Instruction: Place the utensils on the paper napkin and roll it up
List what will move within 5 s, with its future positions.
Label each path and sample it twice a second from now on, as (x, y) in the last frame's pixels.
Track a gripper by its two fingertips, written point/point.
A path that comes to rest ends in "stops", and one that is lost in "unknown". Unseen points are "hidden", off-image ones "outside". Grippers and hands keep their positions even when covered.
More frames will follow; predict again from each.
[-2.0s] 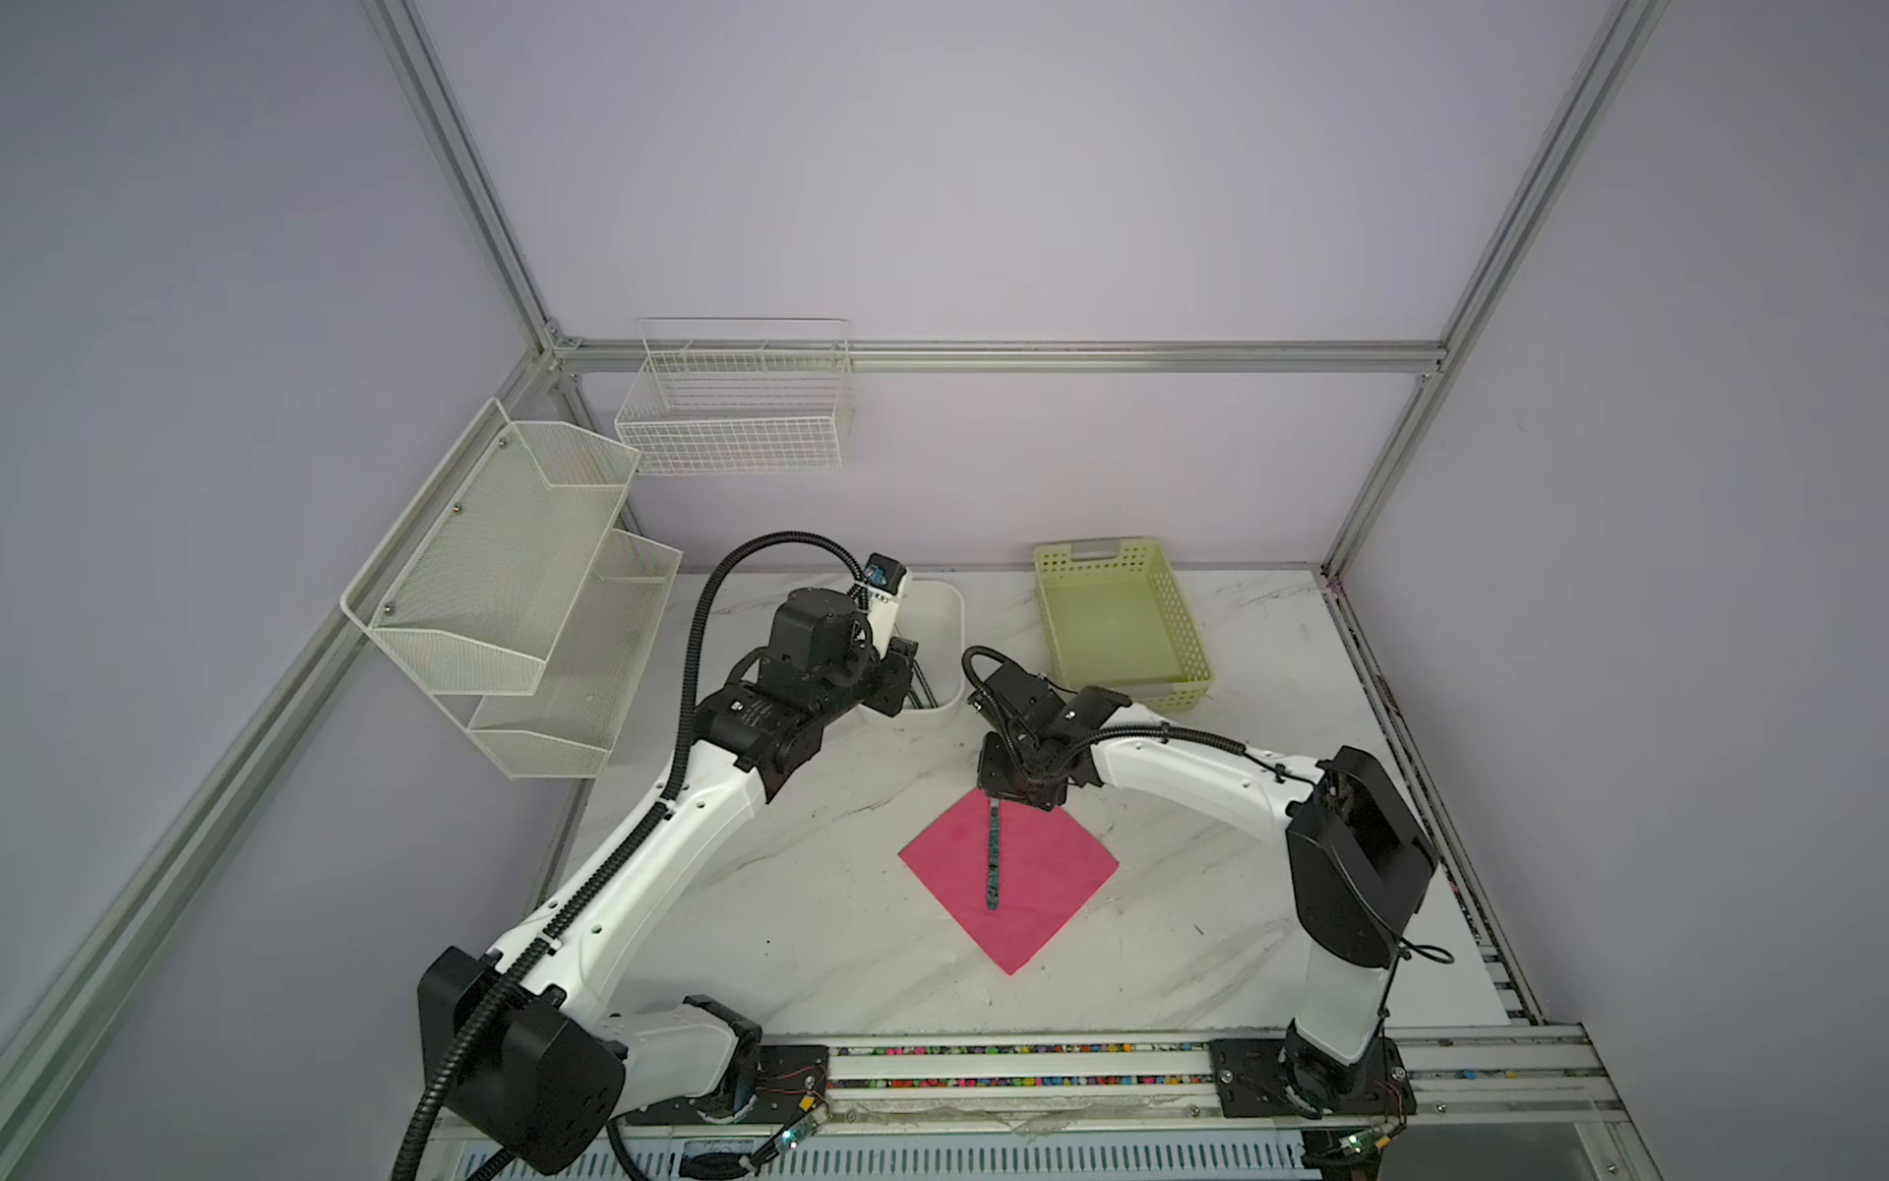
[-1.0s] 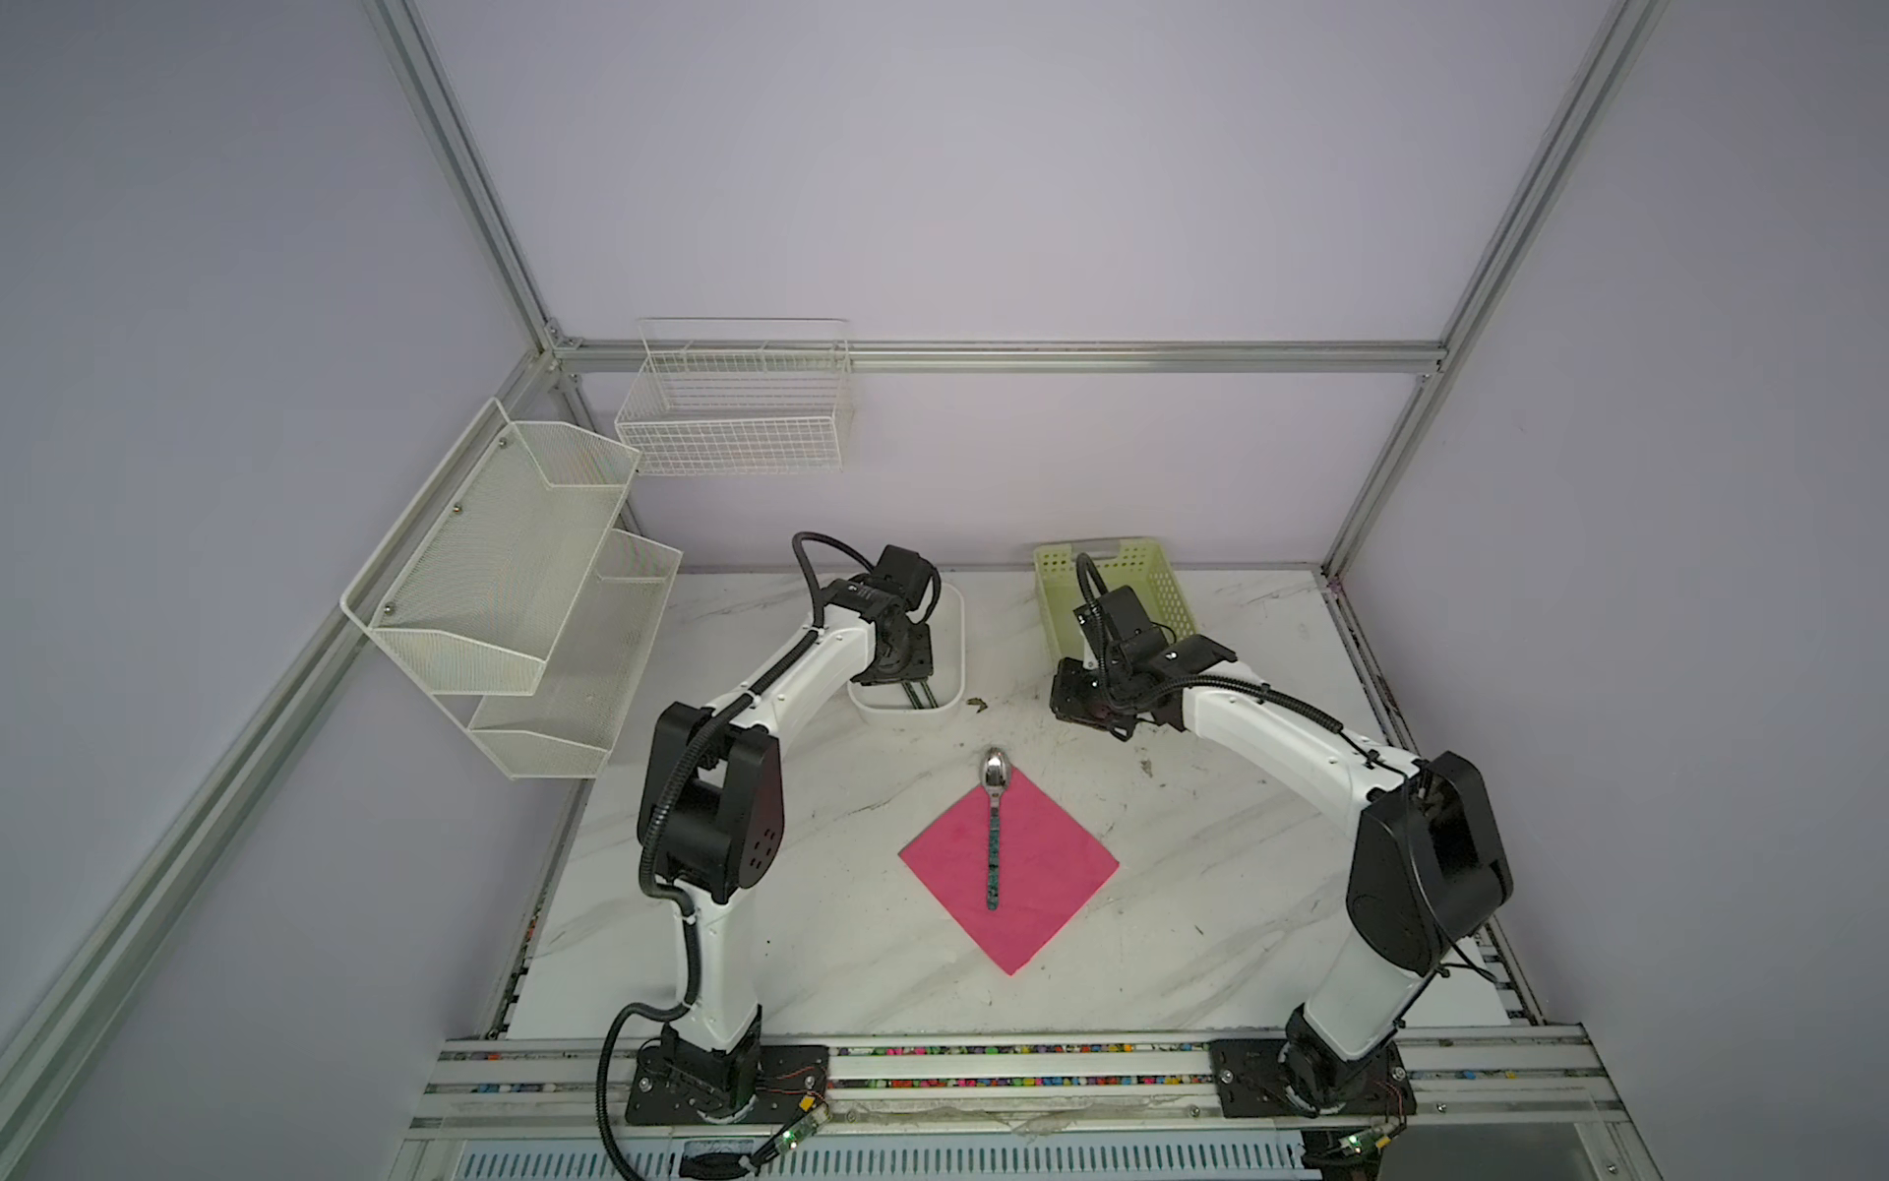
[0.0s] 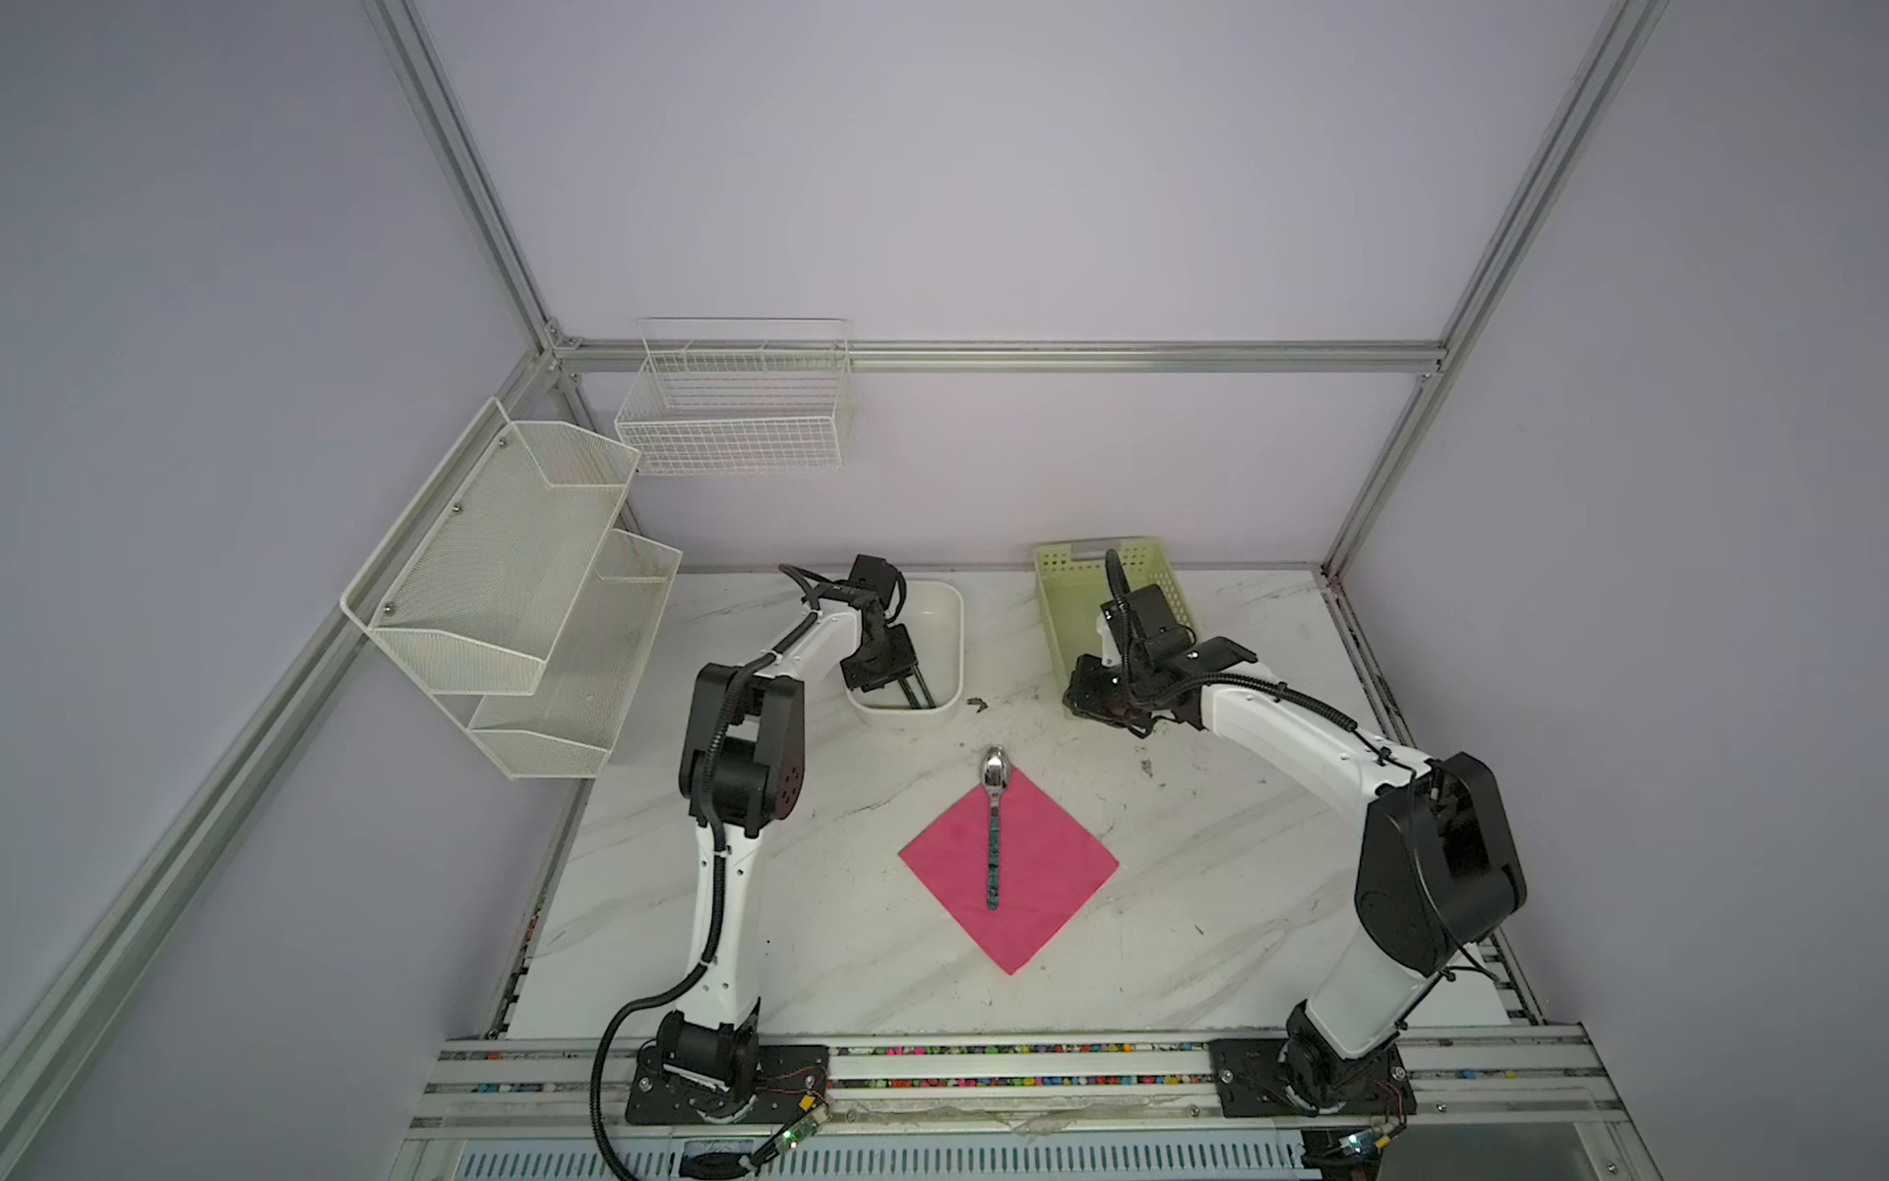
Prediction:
teal-handled fork: (900, 661) (894, 661) (897, 661) (895, 661) (894, 660) (894, 659) (905, 652) (930, 636) (956, 621) stops
robot's left gripper: (887, 680)/(905, 673) (887, 667)/(899, 661) (893, 657)/(903, 652) (894, 662)/(906, 656) (895, 670)/(905, 666) (895, 667)/(899, 666) (902, 598)/(906, 597) (950, 583)/(953, 583) (974, 596)/(977, 596) stops
robot's right gripper: (1065, 697)/(1081, 702) (1065, 697)/(1081, 702) (1065, 697)/(1080, 702) (1065, 697)/(1080, 702) (1065, 698)/(1080, 703) (1066, 698)/(1080, 703) (1062, 676)/(1076, 681) (1033, 643)/(1045, 648) (975, 640)/(988, 647) (962, 630)/(974, 636) (964, 632)/(970, 636)

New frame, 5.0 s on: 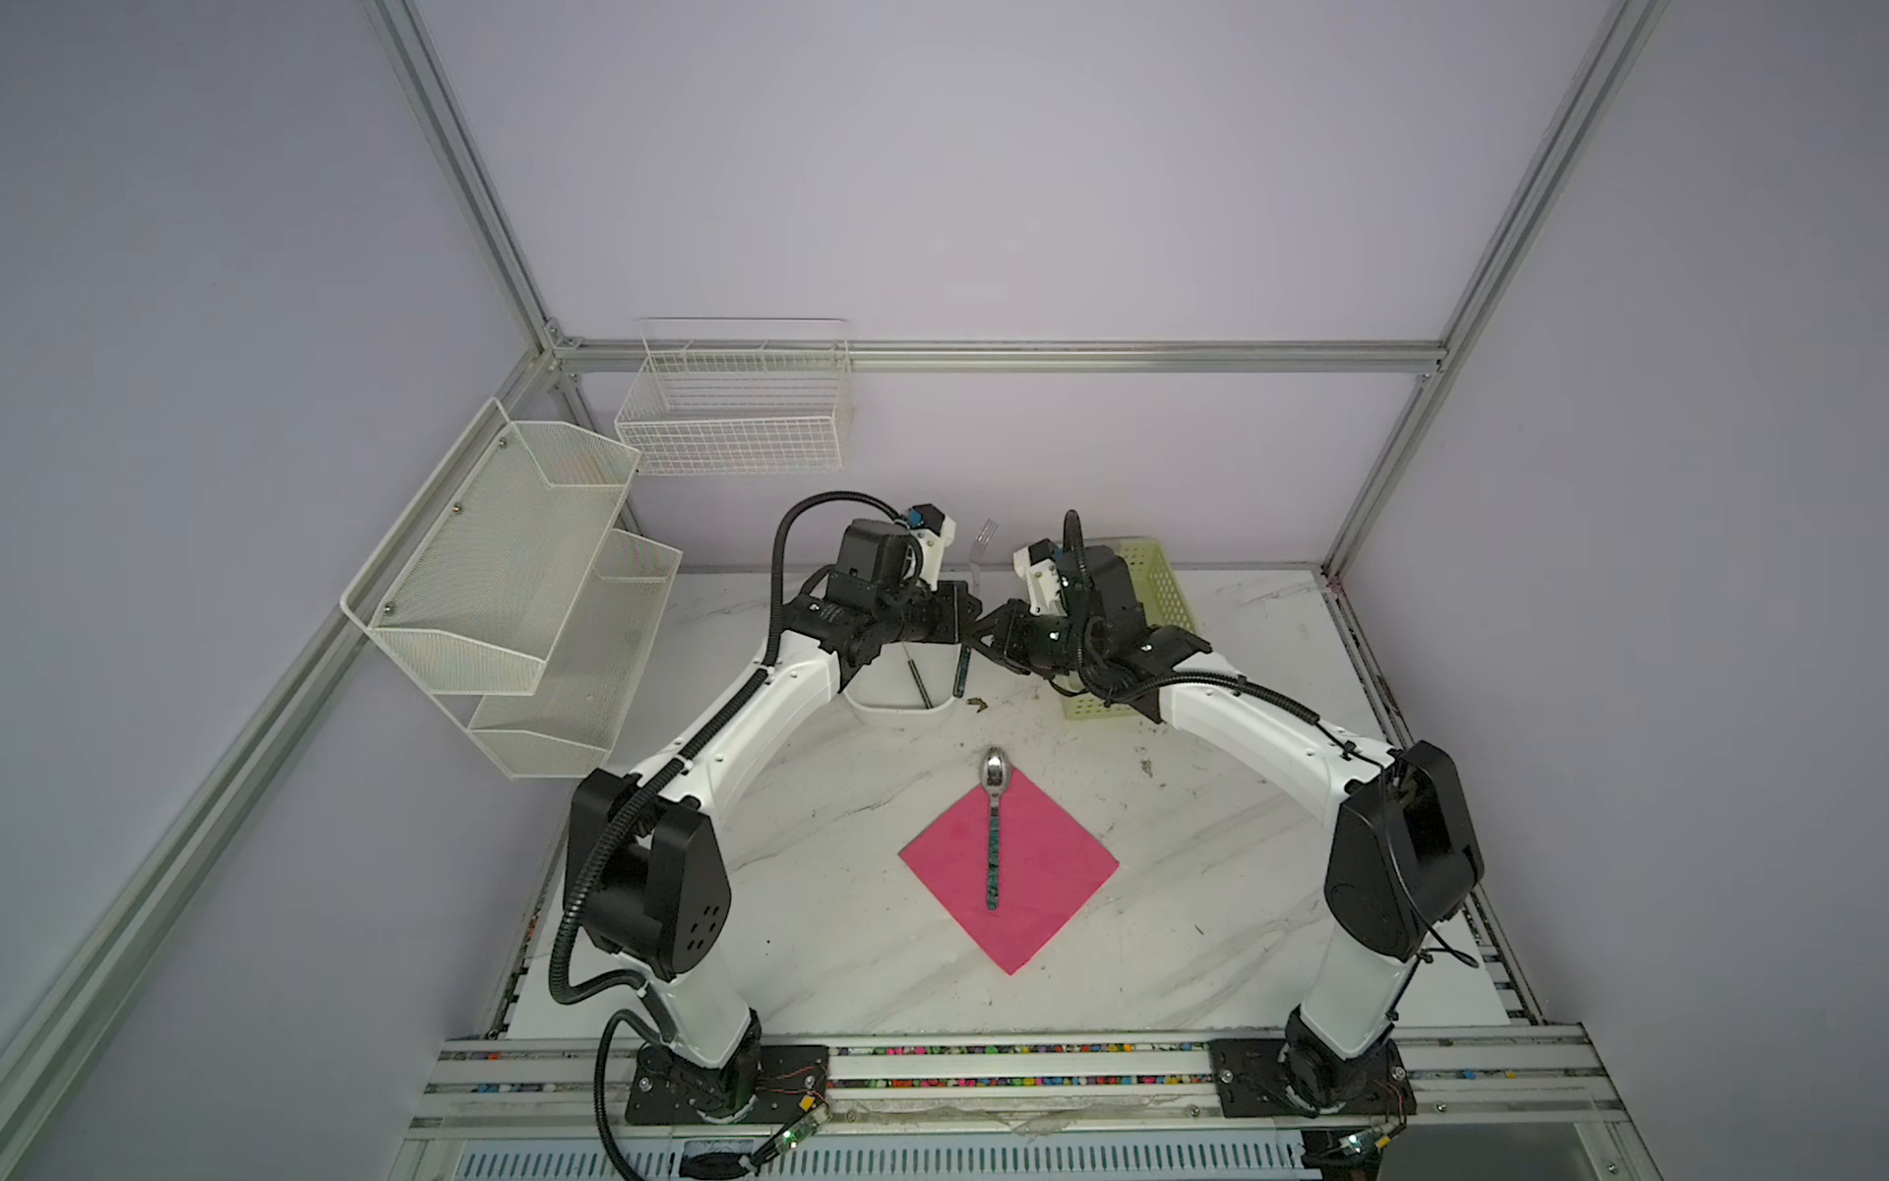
teal-handled fork: (968, 617) (989, 665) (1011, 745) (1023, 794) (1024, 814) (1023, 824) stops
robot's left gripper: (977, 606)/(980, 606) (948, 603)/(966, 604) (906, 626)/(927, 629) (884, 640)/(906, 644) (879, 643)/(902, 648) (879, 645)/(902, 650) stops
robot's right gripper: (964, 632)/(970, 635) (981, 671)/(988, 674) (1008, 765)/(1017, 767) (1018, 814)/(1027, 816) (1019, 836)/(1028, 838) (1017, 845)/(1026, 847) (1016, 847)/(1024, 849) stops

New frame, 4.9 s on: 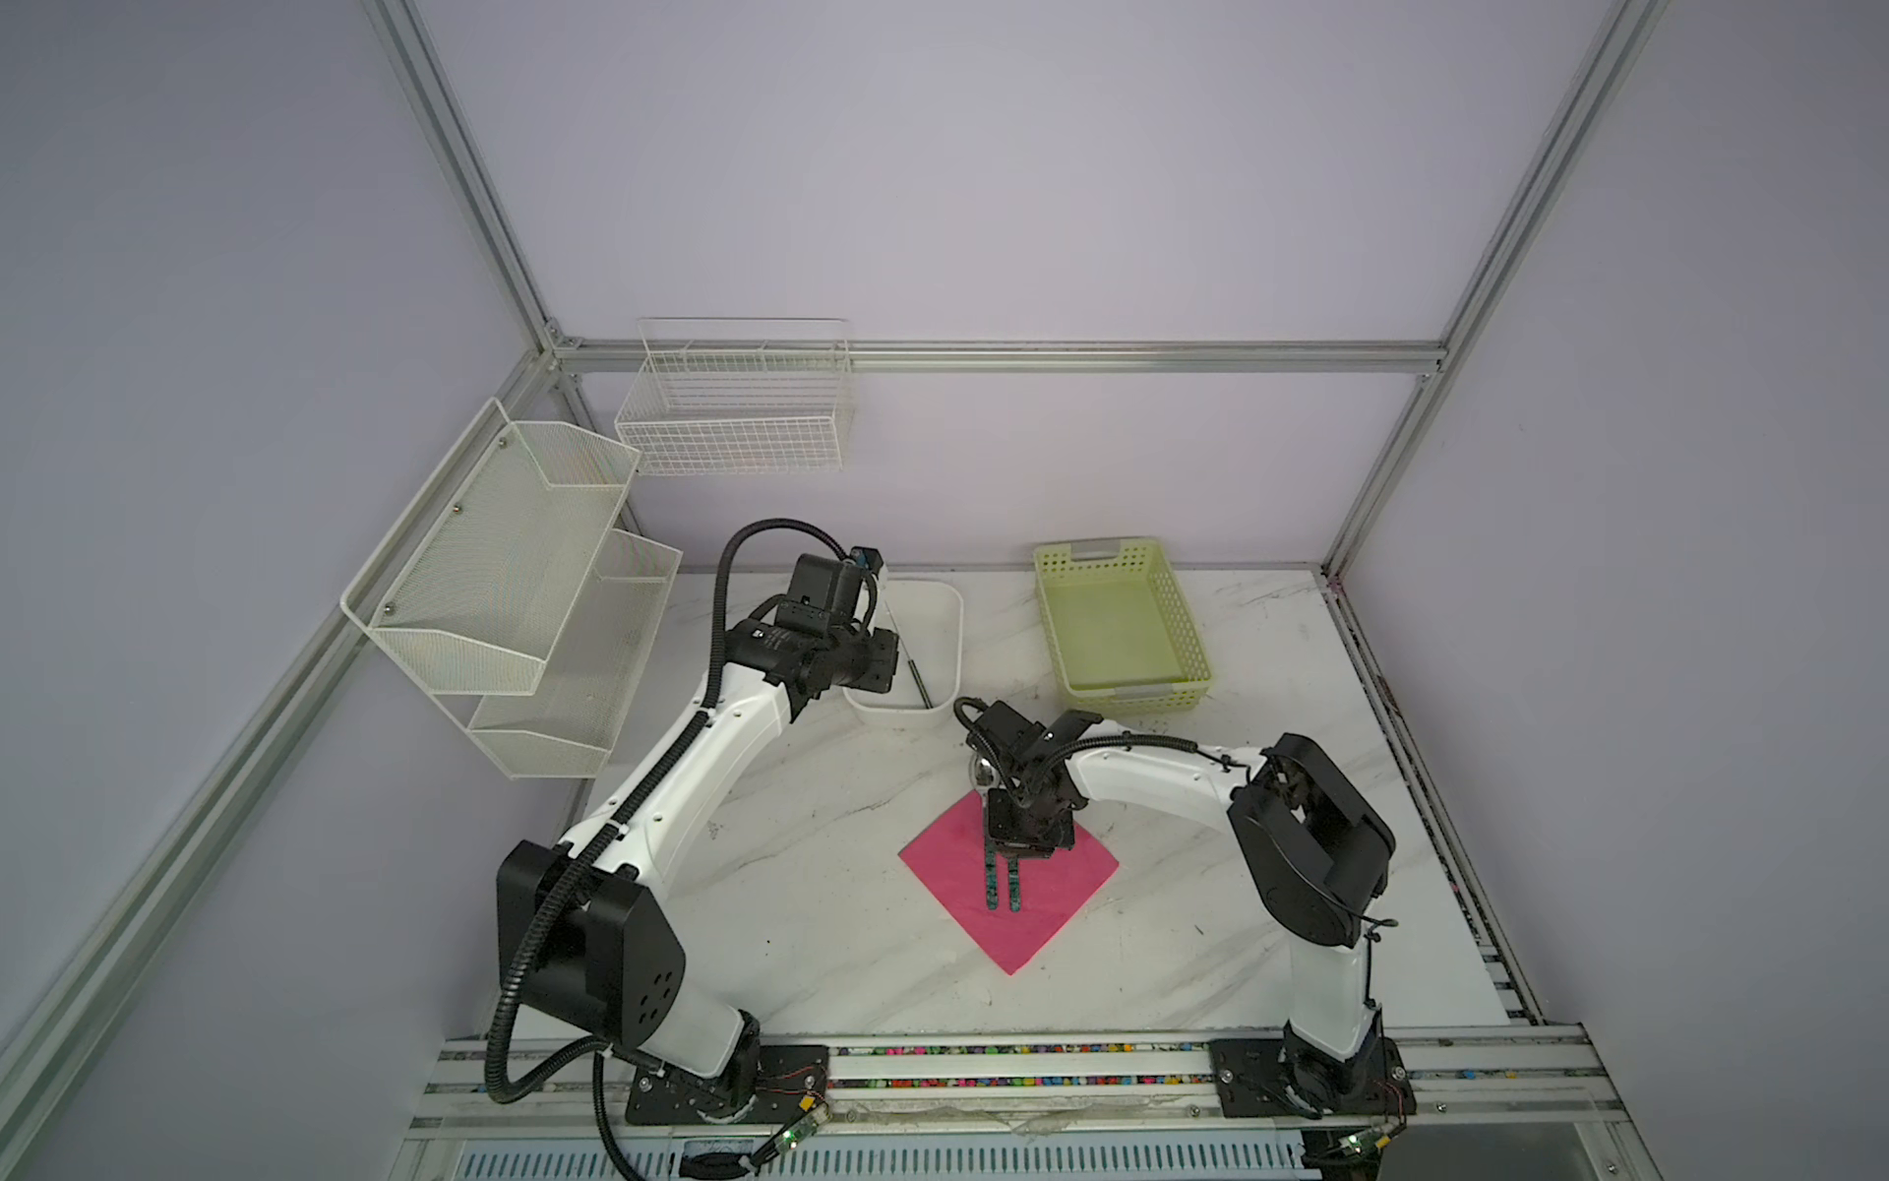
robot's left gripper: (867, 651)/(890, 655) (862, 653)/(885, 657) (860, 653)/(883, 657) (860, 654)/(883, 658) (860, 654)/(883, 658) (861, 658)/(884, 662) (866, 683)/(888, 685) (885, 677)/(909, 674) (896, 677)/(922, 670) (906, 678)/(926, 672) (915, 673)/(921, 671)
robot's right gripper: (1003, 853)/(1017, 854) (992, 833)/(1023, 836) (970, 805)/(1021, 810) (980, 805)/(1027, 809) (986, 802)/(1023, 806) (984, 799)/(1025, 805) (997, 752)/(1039, 760) (1024, 723)/(1064, 732) stops

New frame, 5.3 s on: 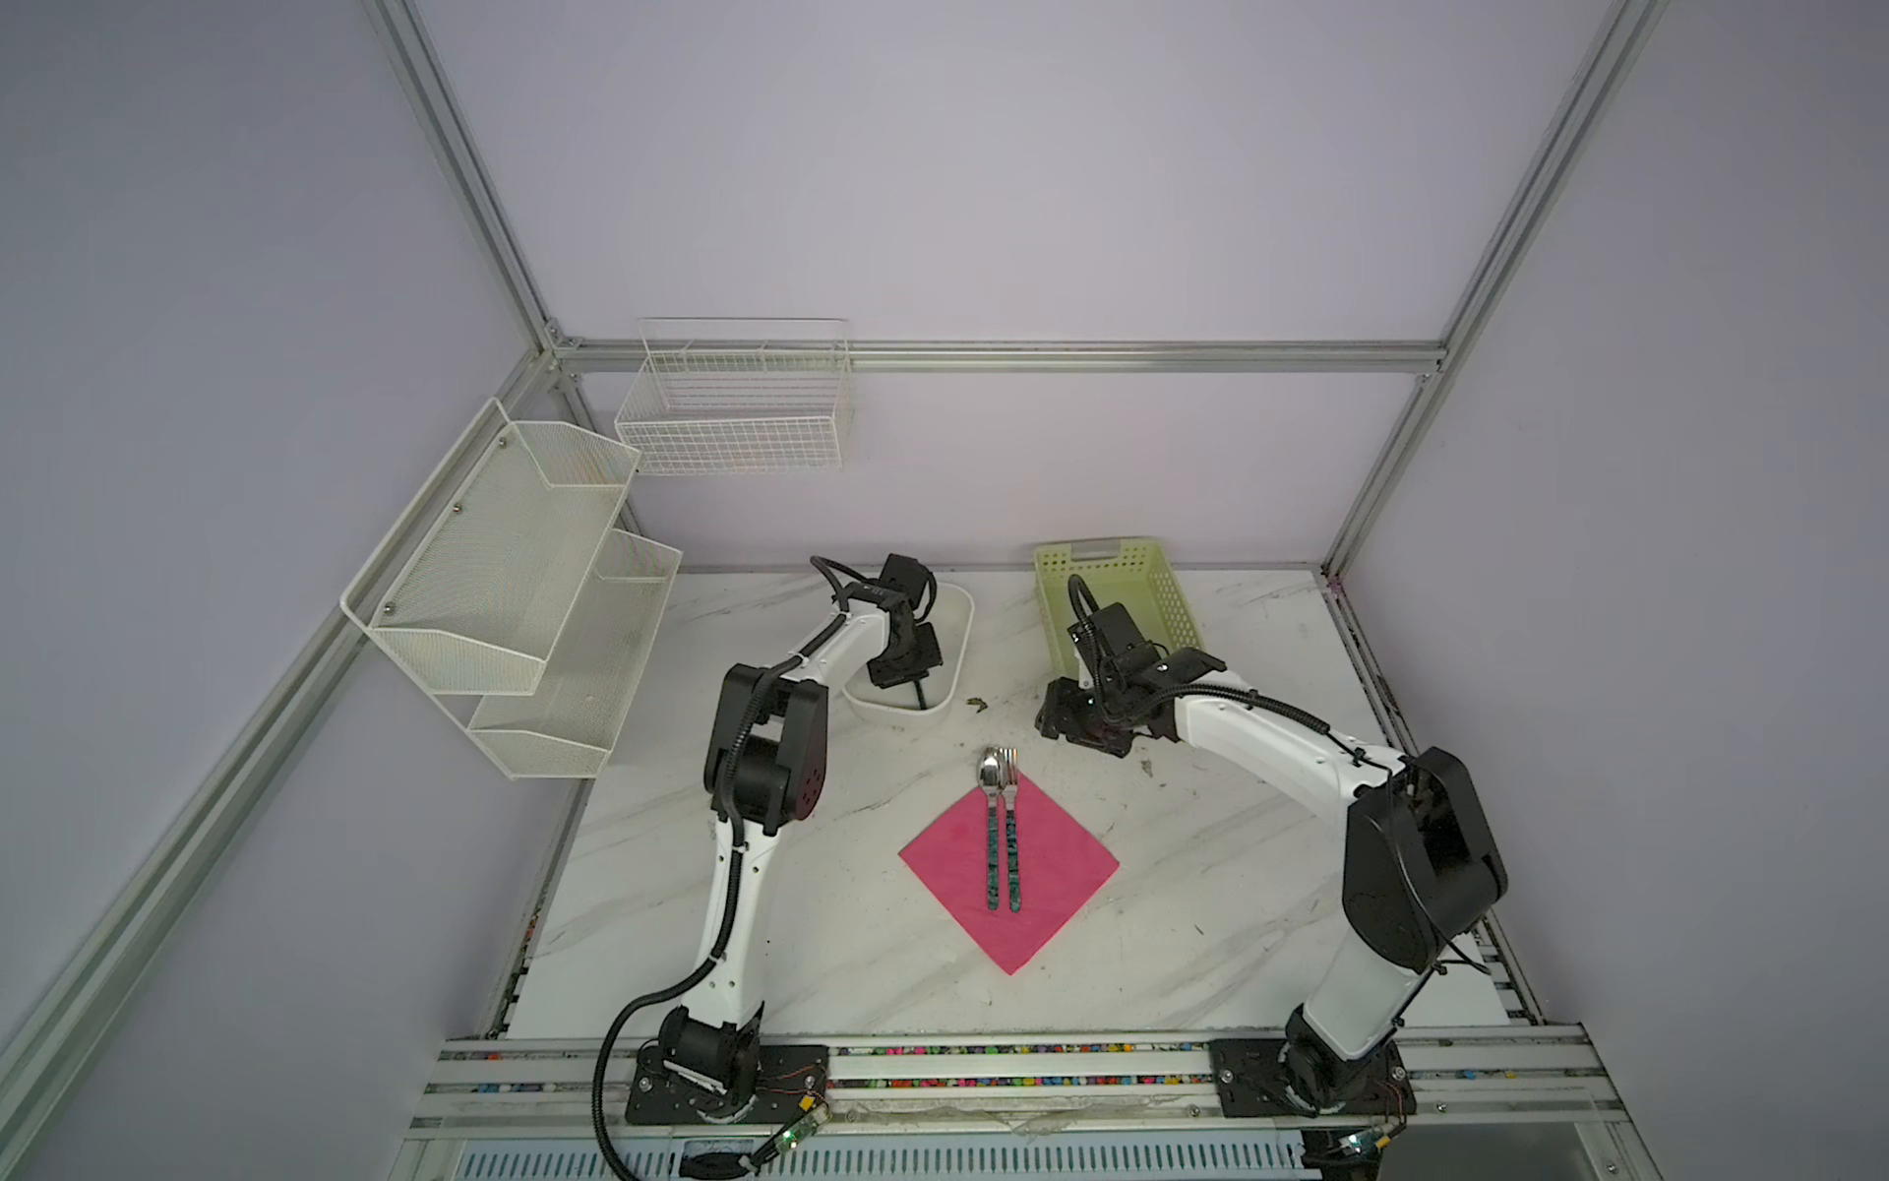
teal-handled knife: (912, 658) (915, 596) (937, 564) (940, 551) (940, 549) (950, 552) (1003, 499) (989, 514) (1001, 520) stops
robot's left gripper: (916, 673)/(919, 671) (920, 596)/(923, 595) (945, 577)/(948, 577) (943, 562)/(946, 562) (946, 564)/(949, 564) (943, 567)/(961, 565) (968, 552)/(989, 569) (987, 553)/(991, 587) (998, 572)/(997, 600) (1010, 585)/(1007, 607) (1010, 586)/(1007, 604)
robot's right gripper: (1038, 721)/(1075, 731) (1044, 697)/(1080, 706) (1023, 638)/(1054, 645) (932, 627)/(959, 632) (934, 629)/(943, 630) (942, 630)/(949, 631) (999, 600)/(1005, 598) (999, 633)/(1001, 627) (1008, 643)/(1007, 636) stops

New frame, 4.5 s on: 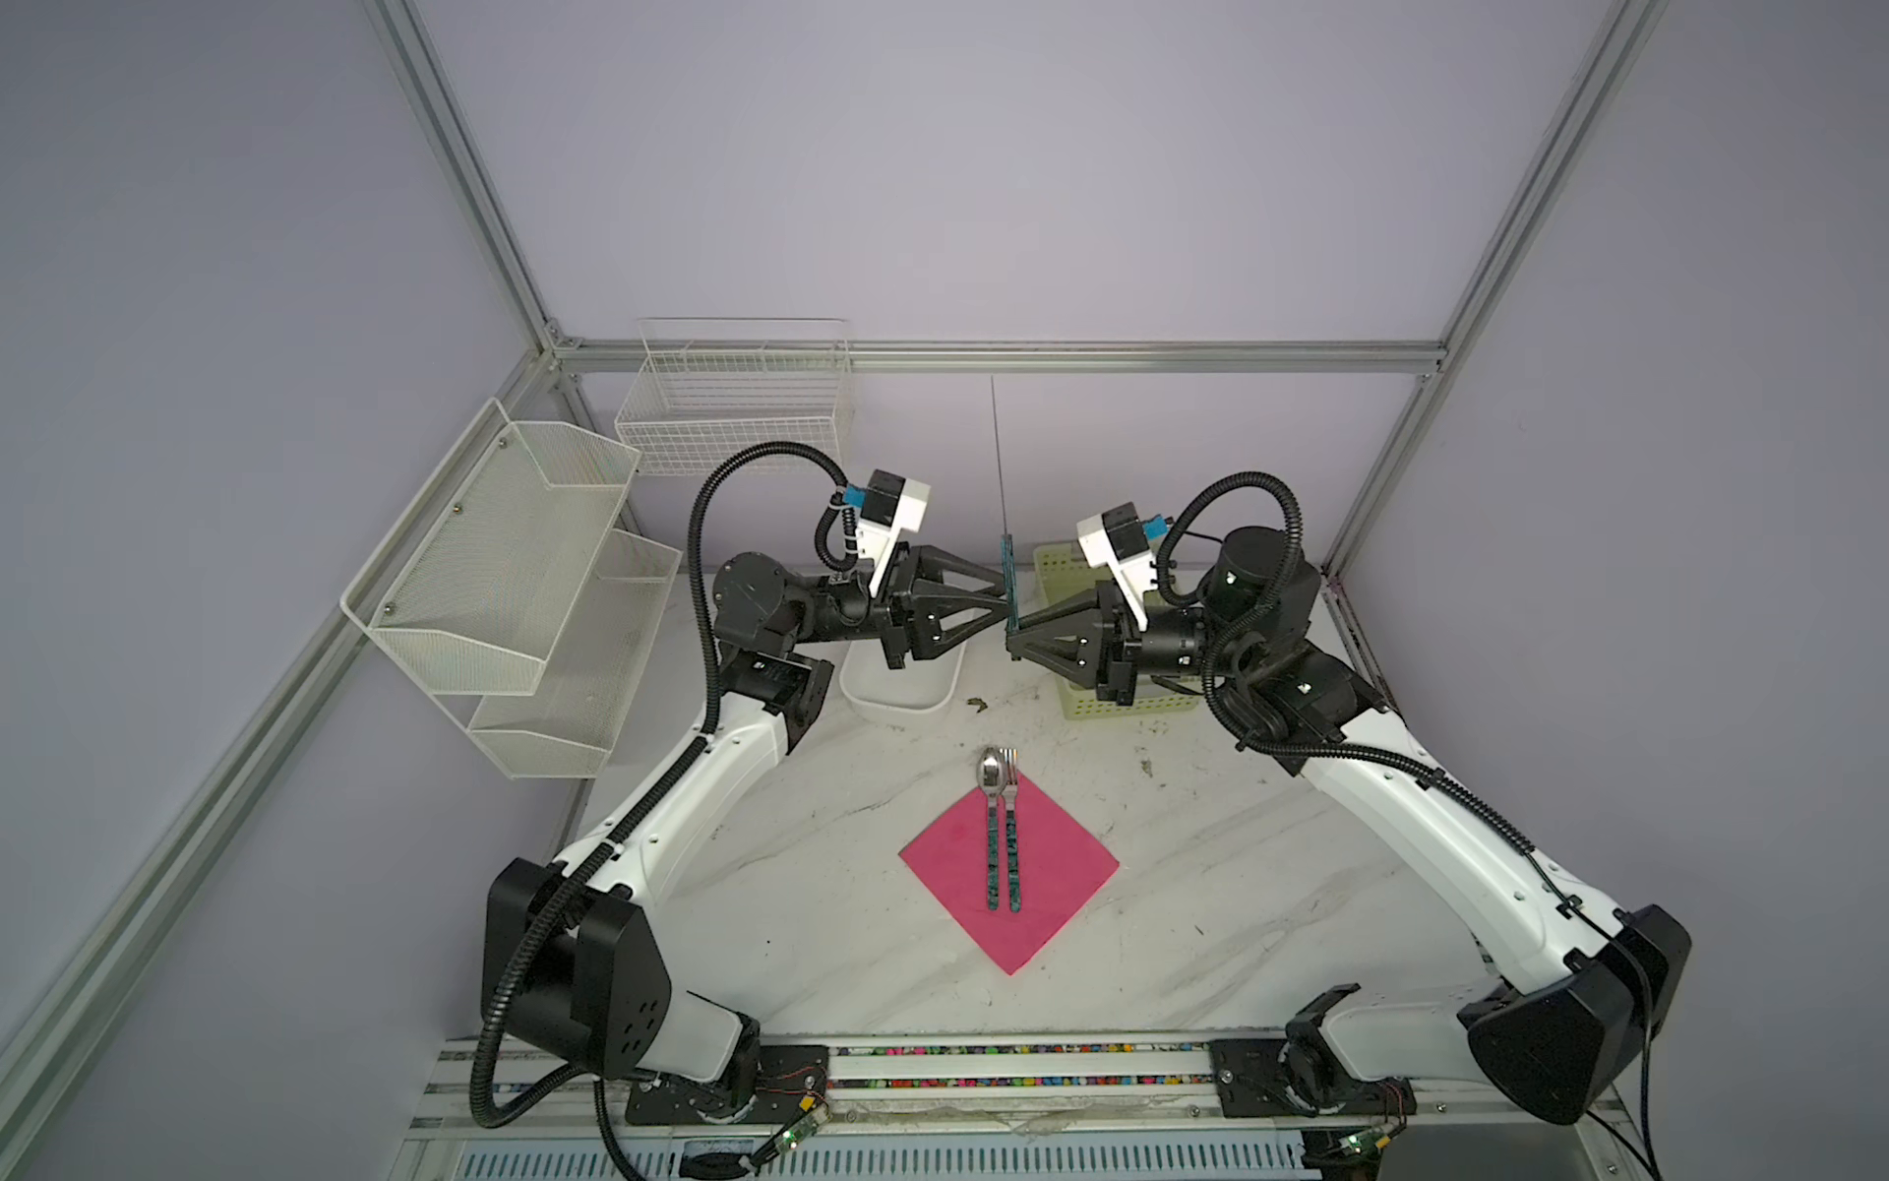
teal-handled knife: (1003, 520) (997, 531) (994, 543) (998, 540) (998, 541) (1001, 543) (1003, 543) (1014, 551) (1035, 624) (1038, 725) (1030, 811)
robot's left gripper: (1009, 585)/(1007, 607) (1010, 586)/(1007, 604) (1009, 586)/(1008, 598) (1010, 591)/(1009, 595) (1011, 585)/(1011, 600) (1013, 587)/(1013, 601) (1015, 592)/(1015, 598) (1023, 594)/(1023, 598) (1039, 659)/(1043, 660) (1041, 743)/(1046, 743) (1023, 833)/(1028, 832)
robot's right gripper: (1007, 643)/(1007, 635) (1006, 650)/(1006, 642) (1008, 658)/(1009, 650) (1012, 657)/(1013, 649) (1014, 657)/(1015, 649) (1014, 659)/(1015, 651) (1014, 659)/(1016, 651) (1031, 655)/(1037, 637) (1118, 601)/(1128, 592) (1143, 609)/(1155, 610) (1155, 605)/(1169, 606)

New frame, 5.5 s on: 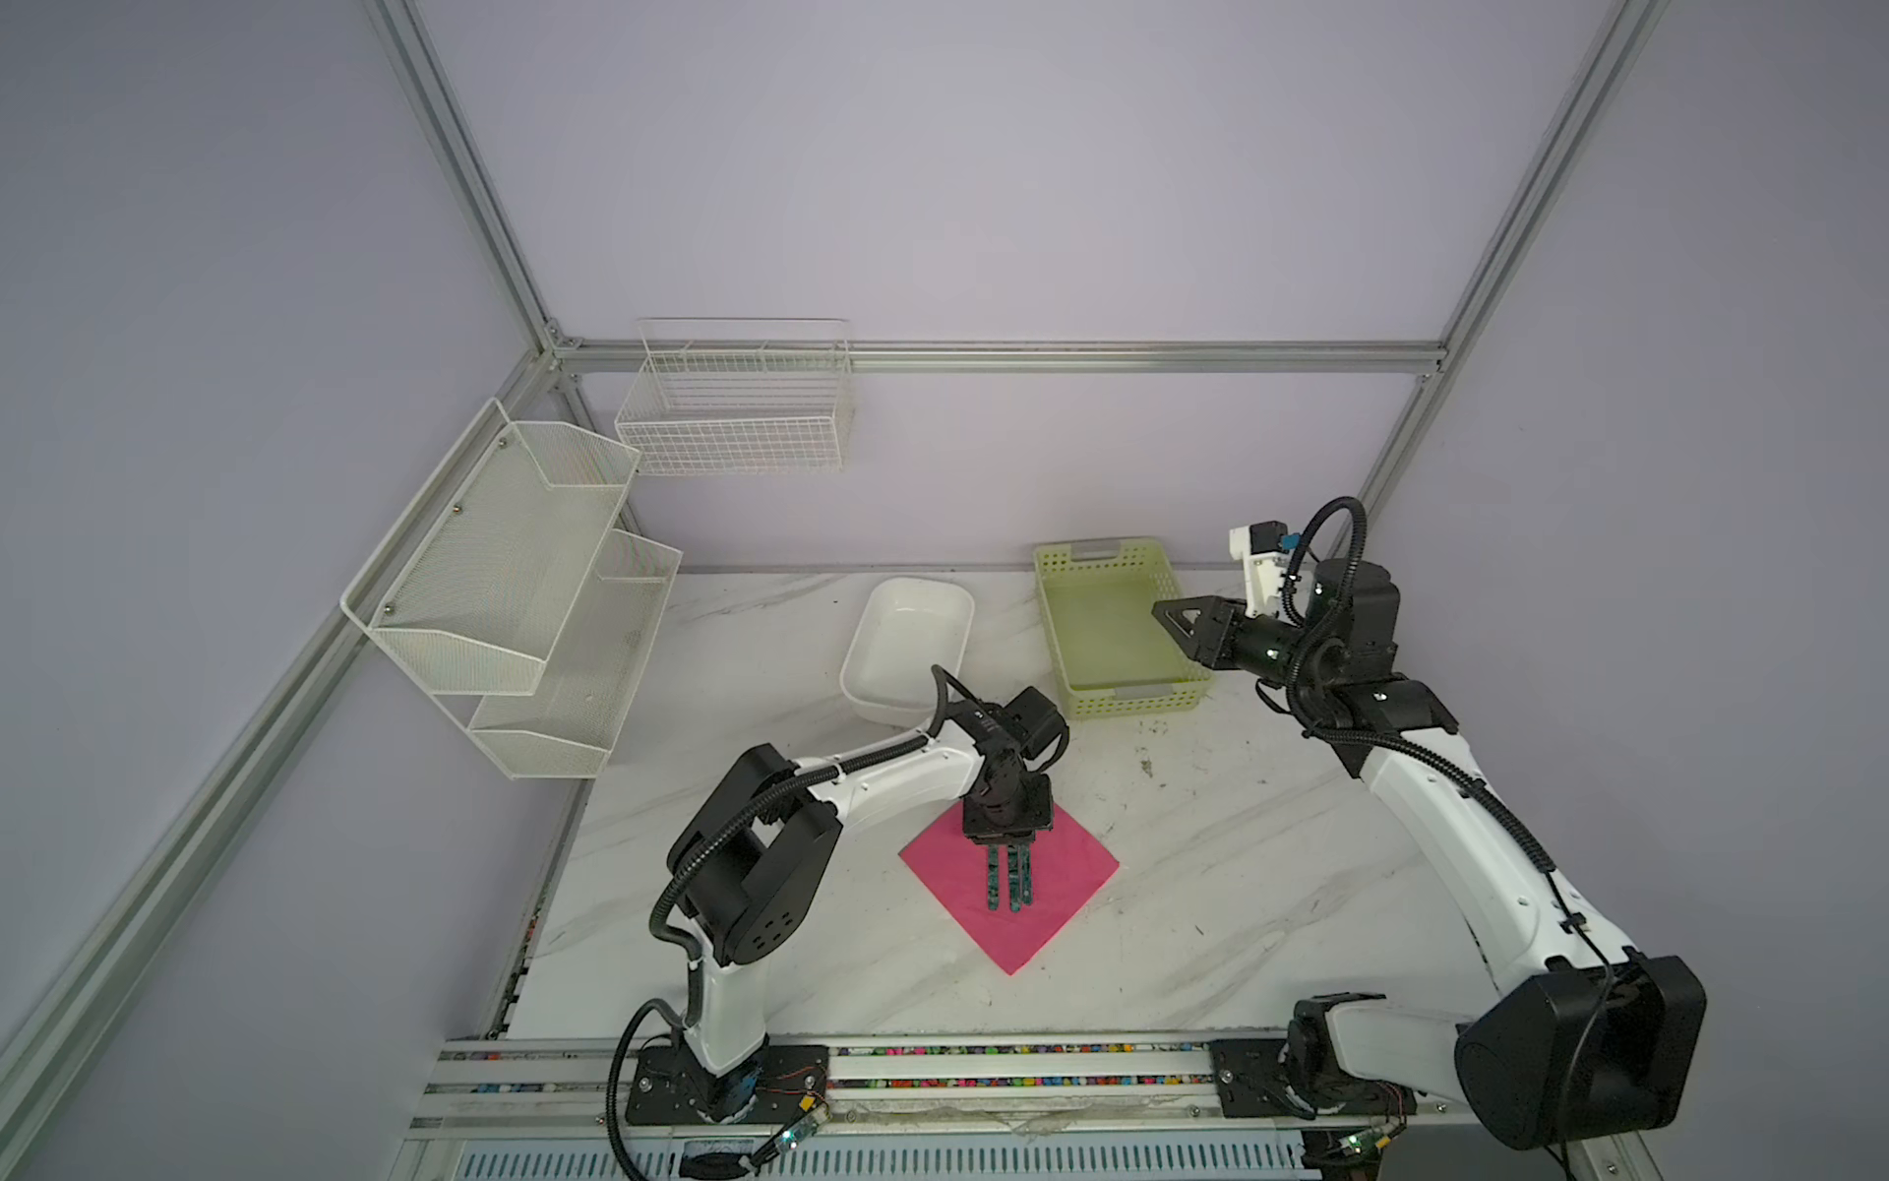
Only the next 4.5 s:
robot's left gripper: (1025, 839)/(1030, 838) (1029, 838)/(1034, 838) (1033, 845)/(1038, 844) (1030, 847)/(1035, 846) (1028, 850)/(1033, 849) (1026, 848)/(1031, 847) (1022, 847)/(1032, 846) (1022, 843)/(1037, 841) (1017, 824)/(1036, 823) (968, 793)/(986, 790)
robot's right gripper: (1155, 607)/(1169, 608) (1144, 615)/(1160, 615) (1135, 622)/(1153, 622) (1133, 622)/(1152, 621) (1131, 627)/(1150, 625) (1128, 631)/(1147, 629) (1129, 631)/(1149, 629) (1129, 628)/(1149, 625) (1132, 625)/(1156, 624) (1074, 702)/(1088, 703)

